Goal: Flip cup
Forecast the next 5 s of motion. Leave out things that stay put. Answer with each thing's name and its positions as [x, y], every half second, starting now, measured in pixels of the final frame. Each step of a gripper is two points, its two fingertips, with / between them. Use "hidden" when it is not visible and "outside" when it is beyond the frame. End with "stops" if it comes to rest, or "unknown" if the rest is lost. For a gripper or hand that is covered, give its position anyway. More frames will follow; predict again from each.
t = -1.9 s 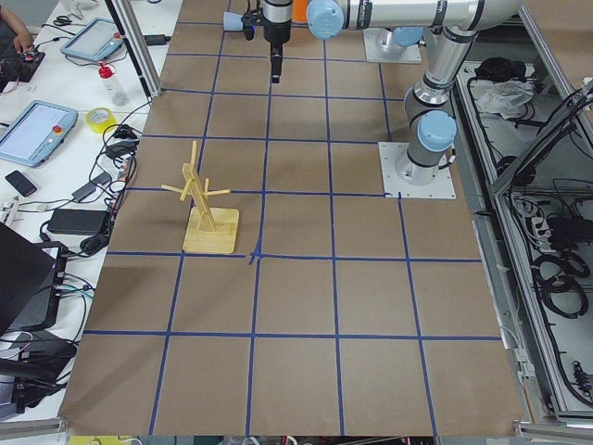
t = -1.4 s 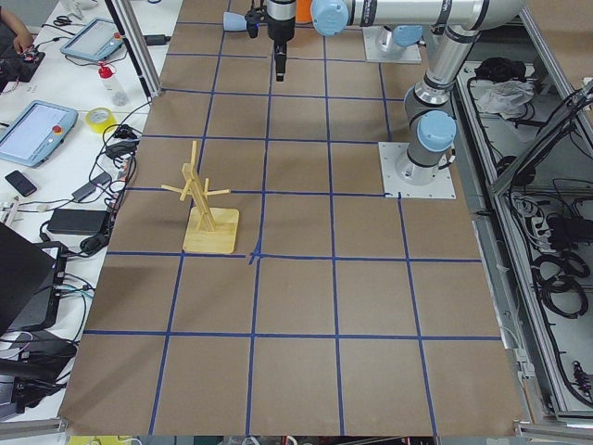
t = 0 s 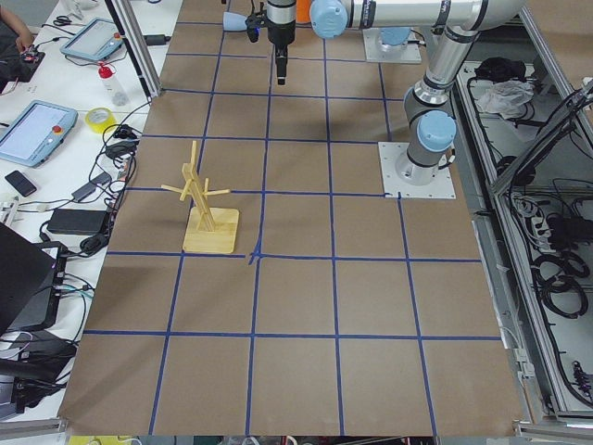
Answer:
light blue cup: [234, 21] [234, 21] [234, 21] [234, 21] [234, 21] [234, 21] [234, 21] [234, 20] [233, 23] [235, 45] [246, 69]
robot's right gripper: [226, 9]/outside [227, 21]/[228, 10] [228, 27]/[229, 16] [228, 30]/[230, 20] [227, 32]/[230, 22] [228, 34]/[231, 24] [229, 35]/[231, 27] [230, 31]/[230, 27] [228, 34]/[227, 30] [233, 60]/[230, 56] [249, 87]/[244, 84]

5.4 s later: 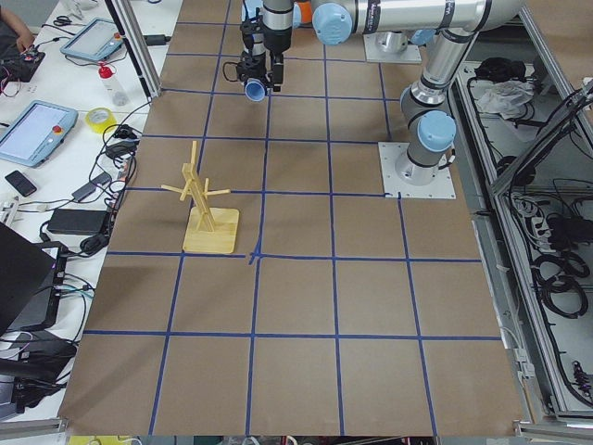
light blue cup: [255, 88] [259, 94] stops
robot's left gripper: [277, 92]/[274, 74] [276, 94]/[274, 75] [276, 94]/[274, 76] [276, 95]/[274, 76] [276, 95]/[274, 77] [277, 97]/[274, 79] [274, 101]/[272, 82] [261, 104]/[260, 82] [253, 107]/[251, 84] [254, 108]/[254, 86] [259, 109]/[259, 87]
robot's right gripper: [262, 97]/[254, 96] [267, 106]/[260, 105] [268, 107]/[261, 106] [270, 107]/[259, 106] [274, 105]/[254, 102] [273, 81]/[251, 76] [275, 41]/[257, 35] outside outside outside outside

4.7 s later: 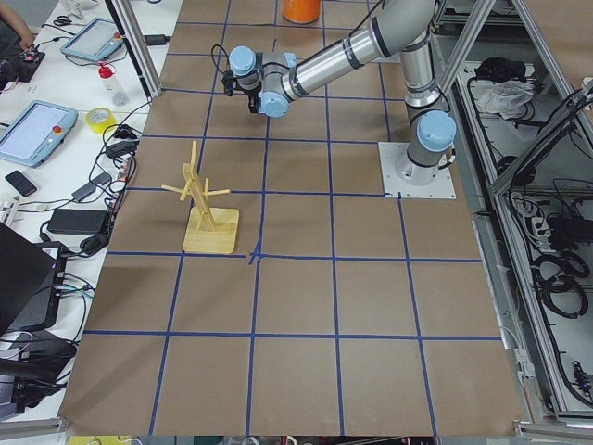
light blue cup: [260, 98] [260, 98] [260, 98] [251, 95] [240, 104] [232, 118] [223, 133] [221, 141] [223, 145] stops
robot's left gripper: [256, 110]/[256, 88] [261, 107]/[260, 86] [262, 102]/[261, 87] [255, 91]/[254, 89] [237, 96]/[237, 94] [221, 111]/[222, 110] [220, 129]/[220, 127] [224, 139]/[224, 137] [225, 142]/[225, 141] [226, 143]/[227, 135] [231, 121]/[233, 104]

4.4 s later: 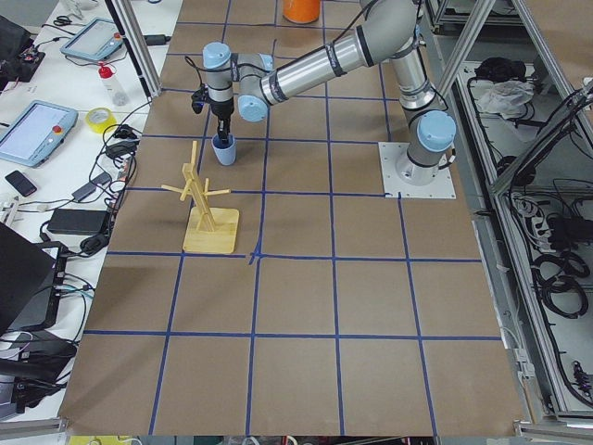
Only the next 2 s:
robot's left gripper: [226, 143]/[227, 137] [229, 125]/[232, 109] [253, 93]/[255, 75] [265, 82]/[266, 65] [273, 78]/[274, 60]

